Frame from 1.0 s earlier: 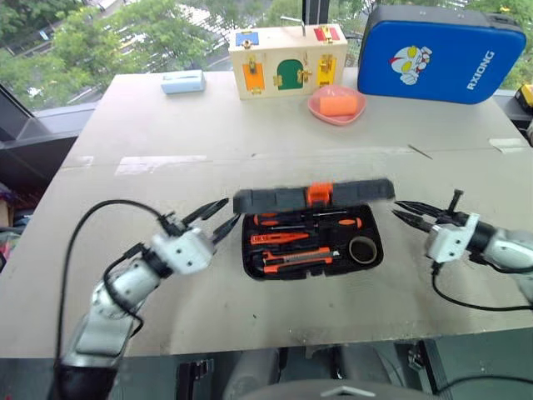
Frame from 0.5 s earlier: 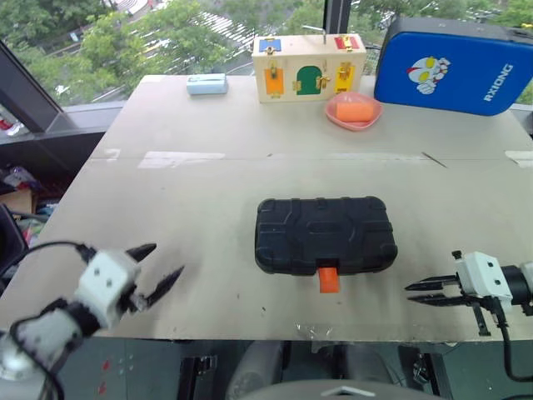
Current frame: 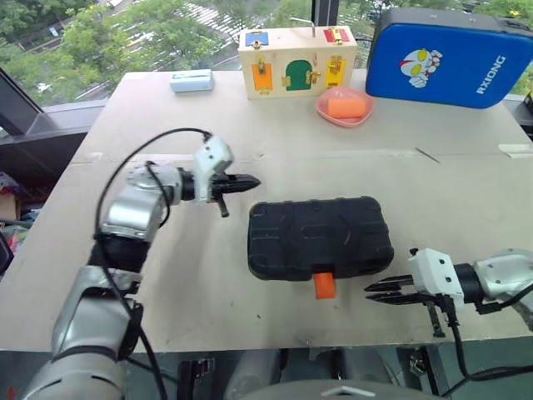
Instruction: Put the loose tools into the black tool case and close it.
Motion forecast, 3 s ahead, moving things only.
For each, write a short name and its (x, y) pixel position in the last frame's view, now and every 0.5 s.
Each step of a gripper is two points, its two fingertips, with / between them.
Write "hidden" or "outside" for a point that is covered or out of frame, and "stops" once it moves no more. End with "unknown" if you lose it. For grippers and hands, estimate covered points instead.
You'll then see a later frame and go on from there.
black tool case with orange latch: (321, 238) (327, 238) stops
left gripper: (260, 181)/(260, 183) (277, 238)/(275, 244) (301, 205)/(301, 208) (330, 227)/(329, 231) (331, 227)/(330, 230) (334, 224)/(333, 228) (339, 217)/(337, 222)
right gripper: (364, 289)/(366, 298) (380, 221)/(380, 227) (408, 234)/(406, 240) (391, 256)/(389, 262) (382, 250)/(380, 257) stops

